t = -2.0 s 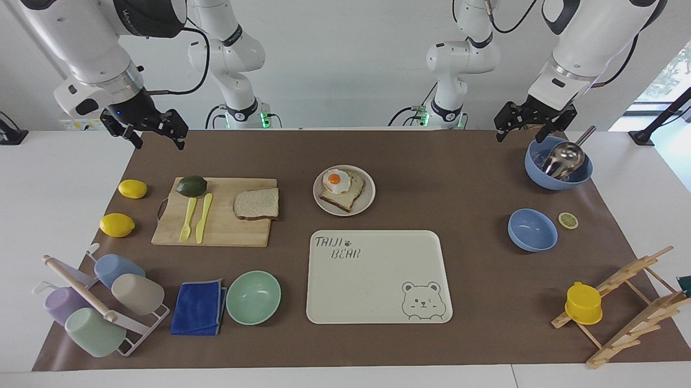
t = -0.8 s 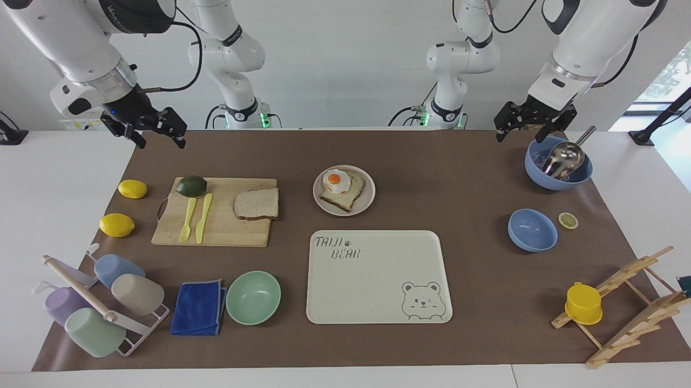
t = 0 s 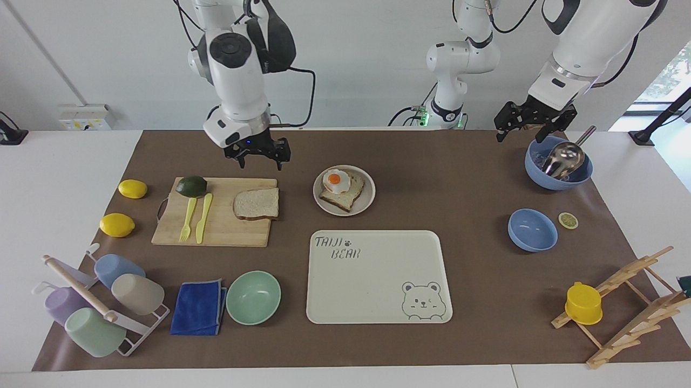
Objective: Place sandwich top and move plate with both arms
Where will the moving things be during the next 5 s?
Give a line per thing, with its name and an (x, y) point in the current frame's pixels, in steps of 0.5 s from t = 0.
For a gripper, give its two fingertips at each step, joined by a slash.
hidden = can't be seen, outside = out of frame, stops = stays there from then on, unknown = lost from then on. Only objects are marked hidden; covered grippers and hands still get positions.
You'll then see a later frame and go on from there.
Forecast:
plain bread slice: (256, 204) (256, 204) (256, 204) (256, 204) (256, 204) (256, 204) (256, 204) (255, 204) (281, 189) (325, 181) (337, 188)
robot's right gripper: (245, 166)/(279, 168) (259, 193)/(290, 197) (259, 199)/(286, 204) (260, 202)/(283, 205) (266, 202)/(288, 205) (266, 202)/(284, 204) (267, 203)/(281, 204) (271, 203)/(275, 203) (293, 185)/(295, 185) (337, 172)/(339, 172) (353, 181)/(355, 181)

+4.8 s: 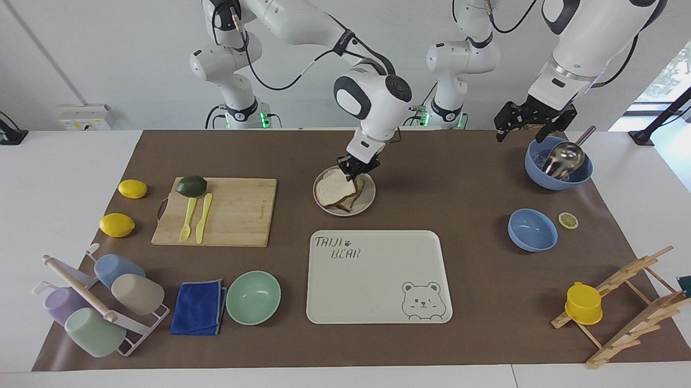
robot's left gripper: (503, 139)/(539, 139) (503, 139)/(539, 139) (503, 139)/(539, 139) (503, 139)/(539, 139) (502, 139)/(539, 139) (479, 141)/(514, 141) (418, 156)/(449, 156) (411, 159)/(442, 159) (434, 159)/(466, 159) (397, 164)/(426, 164) (362, 178)/(388, 178)
robot's right gripper: (348, 180)/(350, 179) (356, 182)/(362, 182) (329, 176)/(359, 177) (200, 165)/(237, 170) (157, 157)/(194, 162) (142, 155)/(180, 158) (141, 152)/(180, 153) (140, 150)/(178, 151) stops

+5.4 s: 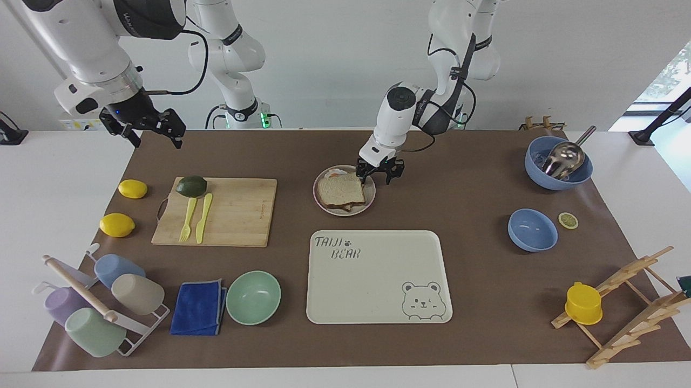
plain bread slice: (341, 189) (341, 189) (341, 189) (340, 189) (344, 194) (358, 206) (376, 222) (386, 267) (385, 277) stops
round beige plate: (344, 191) (344, 191) (344, 191) (344, 190) (348, 195) (362, 205) (380, 219) (389, 261) (388, 274) stops
dark-crusted bread slice: (342, 192) (342, 192) (342, 192) (342, 191) (347, 196) (361, 207) (378, 221) (387, 263) (386, 275) stops
fried egg: (337, 181) (337, 181) (337, 181) (337, 180) (341, 183) (352, 192) (366, 205) (374, 245) (375, 257) stops
robot's left gripper: (363, 183)/(386, 183) (366, 184)/(381, 184) (367, 187)/(378, 187) (371, 188)/(372, 188) (376, 191)/(377, 191) (393, 191)/(395, 191) (414, 209)/(416, 209) (423, 248)/(424, 248) (422, 262)/(423, 261) (418, 264)/(427, 262) (453, 235)/(482, 231)

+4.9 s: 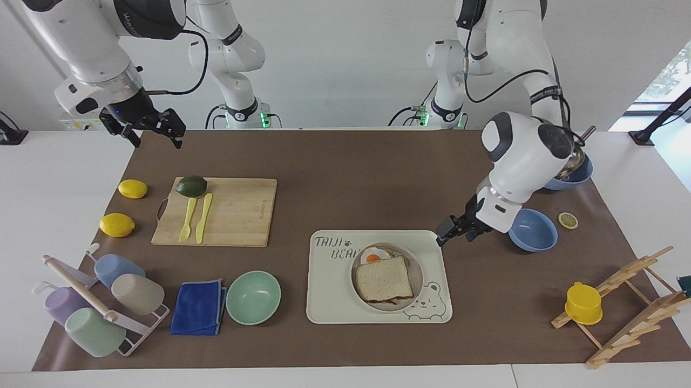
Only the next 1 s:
robot's left gripper: (442, 244)/(468, 240) (487, 181)/(520, 177) (490, 132)/(526, 128)

